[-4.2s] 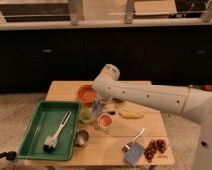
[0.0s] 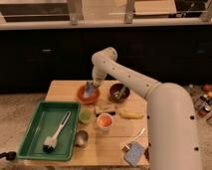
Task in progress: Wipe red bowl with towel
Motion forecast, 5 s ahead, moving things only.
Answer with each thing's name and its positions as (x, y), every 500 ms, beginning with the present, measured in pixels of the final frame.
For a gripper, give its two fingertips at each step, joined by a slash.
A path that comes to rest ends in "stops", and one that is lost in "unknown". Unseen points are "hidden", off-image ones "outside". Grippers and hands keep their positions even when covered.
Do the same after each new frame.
blue towel: (89, 89) (88, 89) (88, 91) (88, 95) (88, 96) (87, 96) (87, 95) (87, 91) (82, 90) (80, 93) (85, 96)
robot's right gripper: (94, 86)/(94, 84) (93, 85)/(93, 83) (94, 86)/(94, 84) (92, 90)/(92, 88) (91, 92)/(91, 90) (91, 93)/(90, 92) (91, 93)/(91, 92) (93, 89)/(92, 87) (87, 88)/(87, 86) (86, 91)/(85, 89) (90, 93)/(89, 92)

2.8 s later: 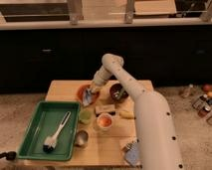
blue towel: (87, 97) (87, 92) (85, 90) (81, 92) (83, 95) (87, 95) (88, 91) (86, 90) (81, 92) (82, 95) (87, 97)
robot's right gripper: (91, 94)/(90, 92) (93, 91)/(92, 89) (90, 87)/(90, 86) (85, 90)/(85, 88) (87, 92)/(87, 91) (93, 93)/(92, 91) (94, 88)/(94, 87) (91, 87)/(90, 85) (87, 89)/(86, 87) (87, 94)/(86, 92) (92, 95)/(92, 93)

